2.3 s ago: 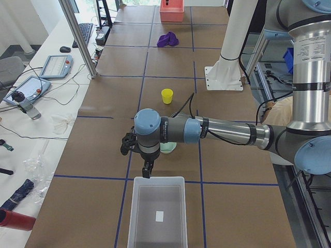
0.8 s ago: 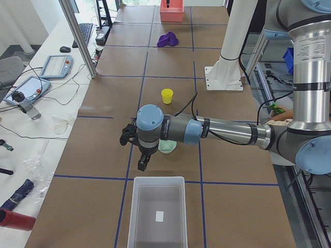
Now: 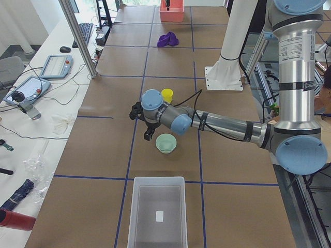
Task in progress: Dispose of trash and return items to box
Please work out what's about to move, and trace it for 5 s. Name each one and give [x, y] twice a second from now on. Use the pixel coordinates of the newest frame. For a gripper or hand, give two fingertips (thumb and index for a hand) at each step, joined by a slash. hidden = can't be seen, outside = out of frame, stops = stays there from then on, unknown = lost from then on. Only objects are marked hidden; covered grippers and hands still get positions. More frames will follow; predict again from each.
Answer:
yellow cup: [167, 96] [167, 96] [167, 96] [167, 96] [167, 96] [167, 95] [163, 94] [154, 103] [149, 147] [145, 179] hidden
robot's left gripper: [155, 129]/[161, 115] [164, 111]/[165, 98] [166, 102]/[166, 91] [167, 103]/[166, 93] [168, 107]/[168, 98] [169, 105]/[168, 101] [165, 96]/[165, 96] [151, 105]/[151, 105] [142, 152]/[142, 152] [143, 194]/[143, 194] [151, 203]/[151, 202]

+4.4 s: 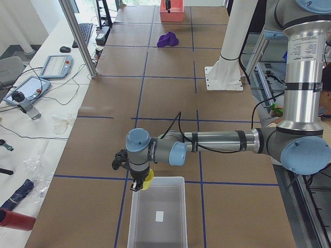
yellow cup: [145, 179] hidden hidden hidden hidden hidden [157, 194] stops
robot's left gripper: [141, 187]/[141, 186] [149, 203]/[149, 202] [153, 202]/[153, 201] [156, 201]/[156, 200] [153, 203]/[157, 192] [142, 201]/[150, 182] [145, 185]/[152, 166] [148, 178]/[153, 159] [148, 178]/[154, 159] [148, 178]/[154, 158] [151, 171]/[156, 152]
robot's right gripper: [170, 14]/[168, 11] [170, 14]/[168, 11] [170, 15]/[168, 12] [170, 15]/[168, 12] [170, 15]/[168, 12] [171, 17]/[169, 14] [172, 21]/[171, 18] [173, 31]/[173, 28] [172, 37]/[173, 33] [171, 38]/[171, 37] [170, 30]/[171, 30]

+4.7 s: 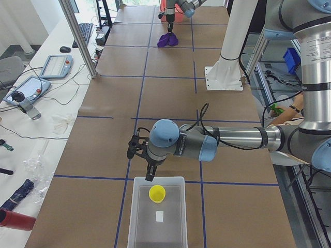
purple cloth: [168, 40] hidden hidden hidden hidden [170, 4] [170, 8] stops
robot's left gripper: [149, 176]/[154, 157] [152, 167]/[157, 149] [154, 150]/[158, 134] [157, 146]/[161, 130] [157, 146]/[161, 130] [159, 146]/[163, 131] [160, 154]/[164, 139] [165, 159]/[167, 145] [168, 158]/[171, 145] [168, 156]/[169, 151] [167, 145]/[167, 144]
robot's right gripper: [171, 37]/[171, 37] [170, 25]/[170, 25] [170, 7]/[170, 7] outside outside outside [170, 5]/[169, 2] [167, 3]/outside stops

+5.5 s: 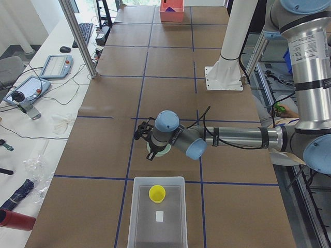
light green bowl: [159, 146] [156, 186] [155, 218] [157, 227] [160, 228] [163, 230] stops
robot's left gripper: [153, 153]/[154, 153] [146, 198]/[147, 197] [144, 229]/[144, 229] [150, 240]/[151, 239] [158, 239]/[159, 238] [156, 241]/[159, 235] [143, 221]/[152, 203] [145, 175]/[151, 156] [147, 169]/[153, 150] [149, 162]/[155, 145] [150, 164]/[156, 147]

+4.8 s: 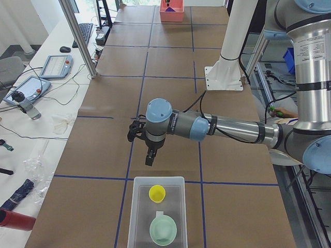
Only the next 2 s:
person's hand: [276, 108]/[270, 113] [279, 106]/[274, 111] stops

